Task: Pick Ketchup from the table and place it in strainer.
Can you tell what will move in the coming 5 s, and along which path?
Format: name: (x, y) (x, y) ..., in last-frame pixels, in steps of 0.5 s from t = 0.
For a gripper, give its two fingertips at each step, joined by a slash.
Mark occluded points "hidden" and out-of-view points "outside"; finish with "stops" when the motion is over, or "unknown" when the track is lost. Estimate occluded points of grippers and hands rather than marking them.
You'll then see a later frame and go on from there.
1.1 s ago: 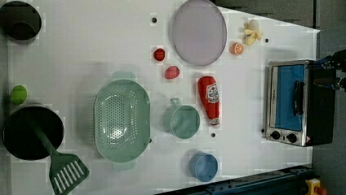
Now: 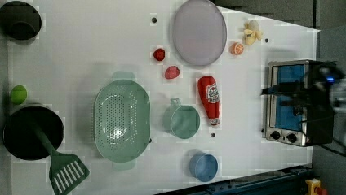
red ketchup bottle: (209, 99) (209, 99) (209, 99) (215, 97) (225, 93) (236, 90) (255, 85) (220, 100) (171, 110) (137, 114) (130, 117)
black robot gripper: (262, 90)/(261, 93) (231, 97)/(231, 99) (216, 97)/(215, 98) (215, 98)/(214, 99) (223, 99)/(221, 101) (231, 101)/(229, 102) (248, 98)/(246, 99) (214, 113)/(212, 114) (163, 122)/(160, 124) (129, 123)/(127, 125) (143, 111)/(141, 113)

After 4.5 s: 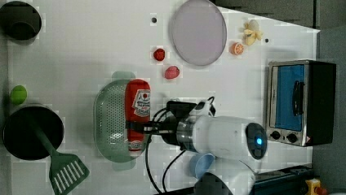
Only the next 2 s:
red ketchup bottle: (137, 114) (131, 117) (124, 119) stops
black robot gripper: (129, 124)/(126, 125) (143, 112)/(140, 113) (157, 100)/(154, 101) (222, 91)/(224, 101) (299, 91)/(308, 115)

